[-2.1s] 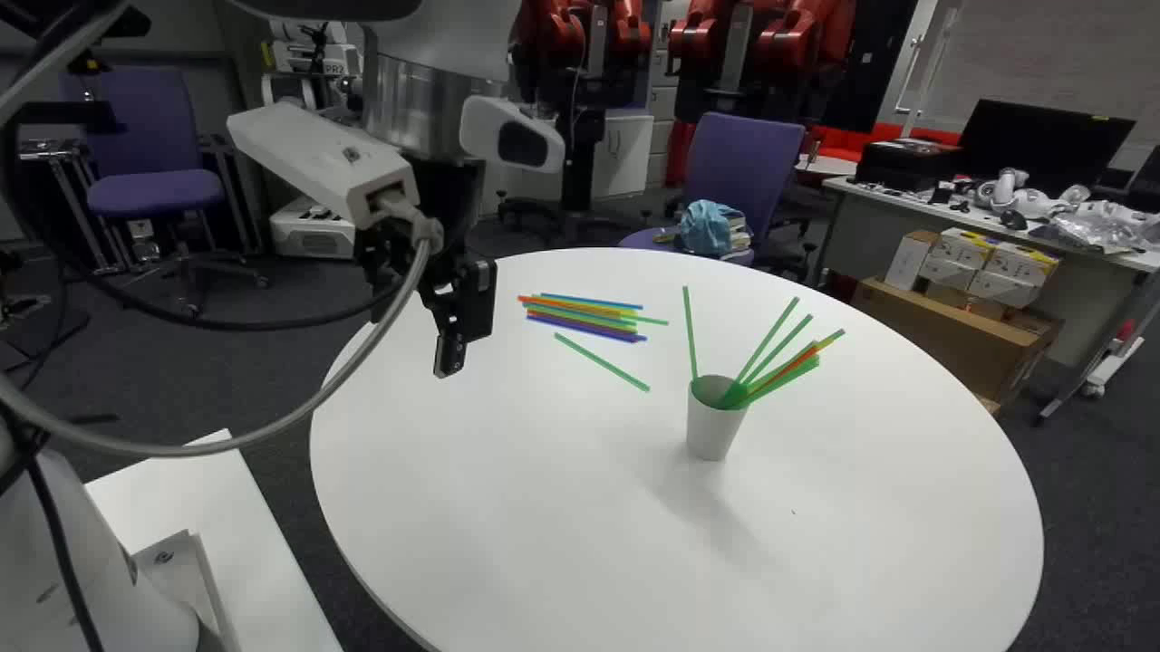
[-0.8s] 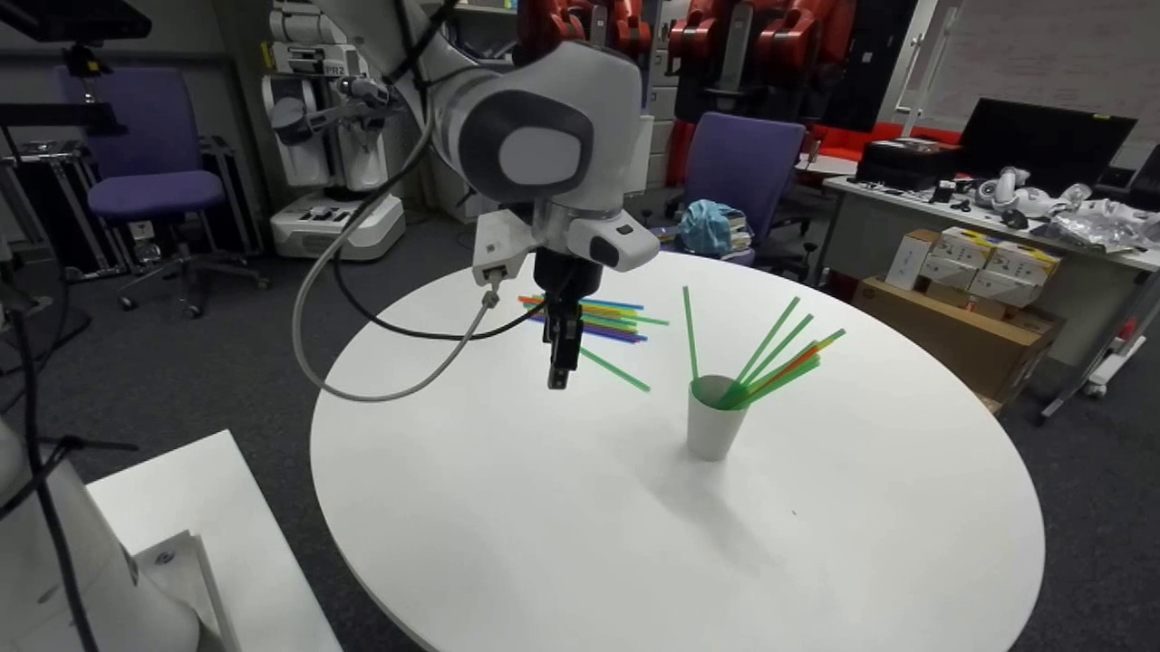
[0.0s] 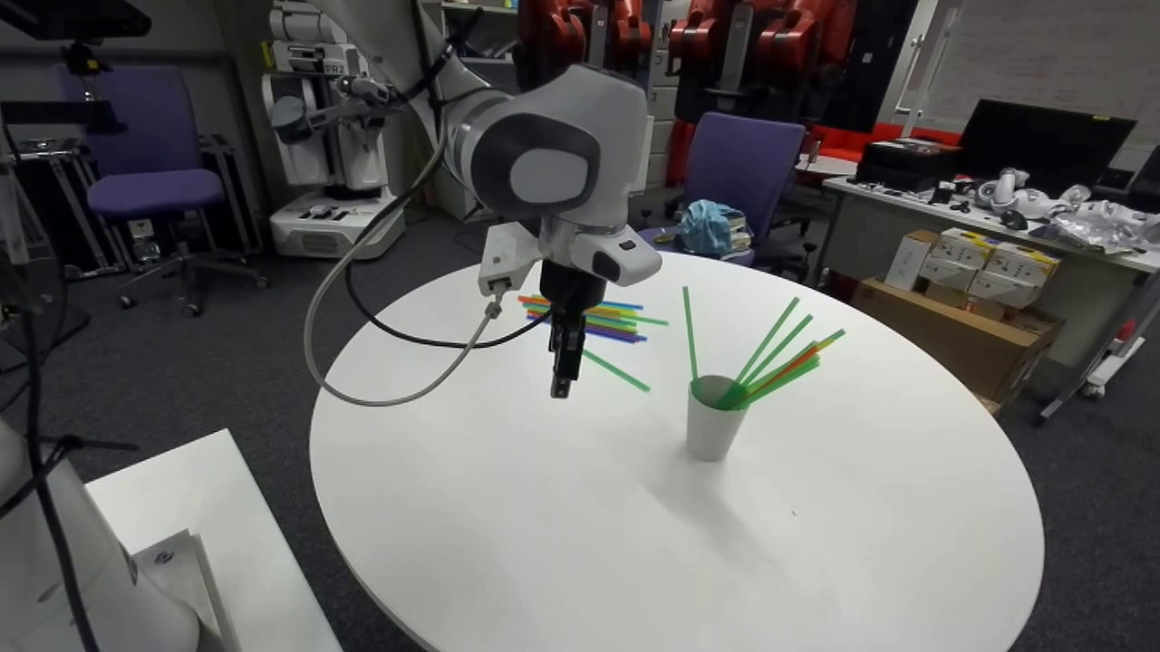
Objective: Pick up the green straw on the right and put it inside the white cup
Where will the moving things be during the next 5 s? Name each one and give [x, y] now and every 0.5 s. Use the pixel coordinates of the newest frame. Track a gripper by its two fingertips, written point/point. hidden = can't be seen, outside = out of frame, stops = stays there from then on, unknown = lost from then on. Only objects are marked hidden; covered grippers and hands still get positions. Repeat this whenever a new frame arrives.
gripper: [561, 397]/[557, 355] [585, 403]/[601, 362] [609, 385]/[630, 351] [622, 363]/[640, 333] [625, 382]/[648, 357] [615, 385]/[635, 366] [619, 378]/[626, 371] [620, 378]/[625, 373] [613, 385]/[631, 369] [611, 388]/[634, 368] [622, 384]/[632, 376]

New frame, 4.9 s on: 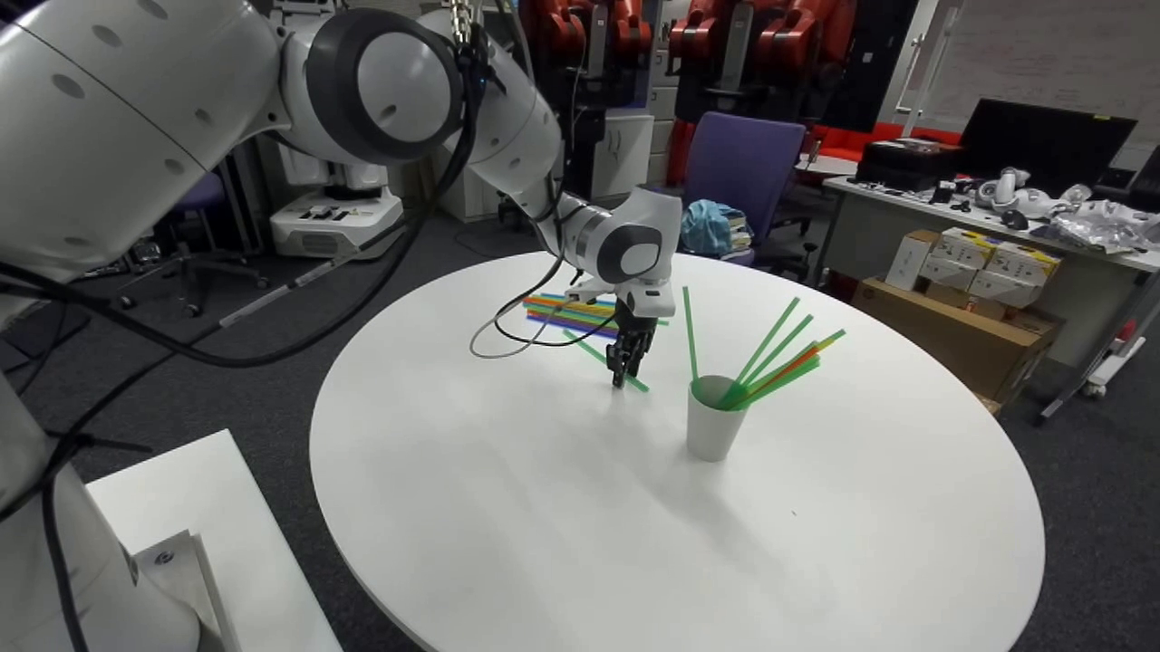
green straw: [605, 360] [598, 361] [625, 322] [719, 291] [753, 289] [757, 301] [761, 313] [751, 350] [756, 382] stops
gripper: [619, 387]/[632, 375] [629, 378]/[630, 378] [684, 330]/[684, 329] [767, 257]/[767, 257] [844, 244]/[844, 244] [816, 214]/[816, 214] [787, 260]/[787, 260] [783, 296]/[783, 296] [761, 312]/[762, 302] [732, 302]/[739, 273] [706, 250]/[717, 211]

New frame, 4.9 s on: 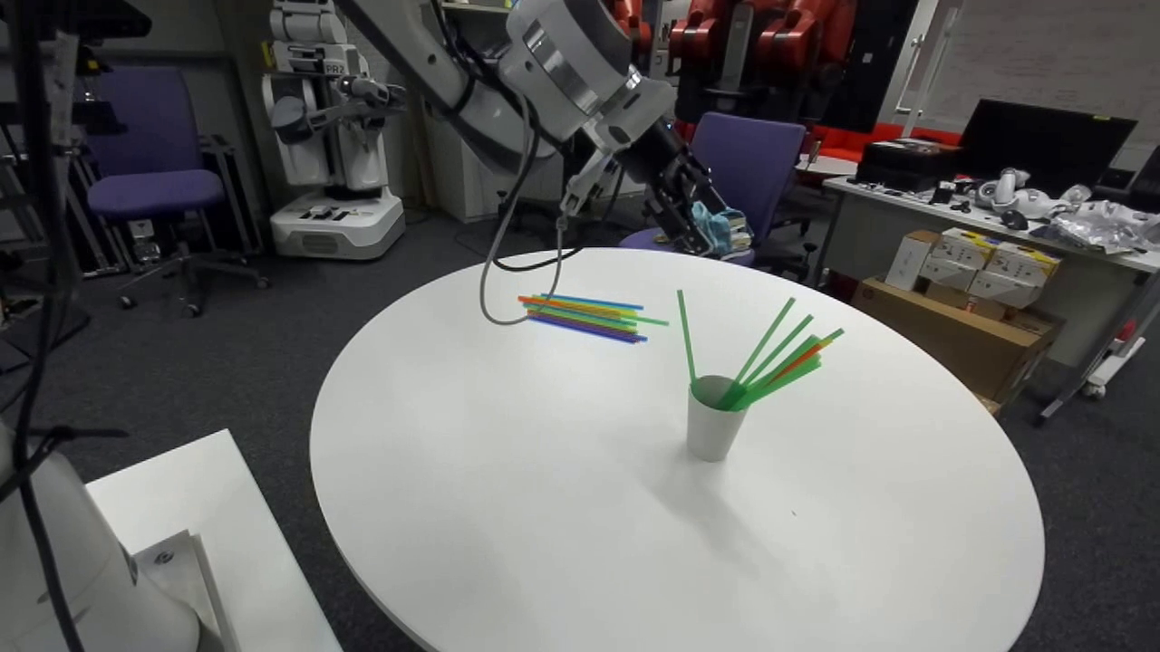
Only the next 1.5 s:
gripper: [710, 251]/[721, 213] [661, 287]/[679, 245] [575, 305]/[592, 271] [592, 324]/[610, 296]

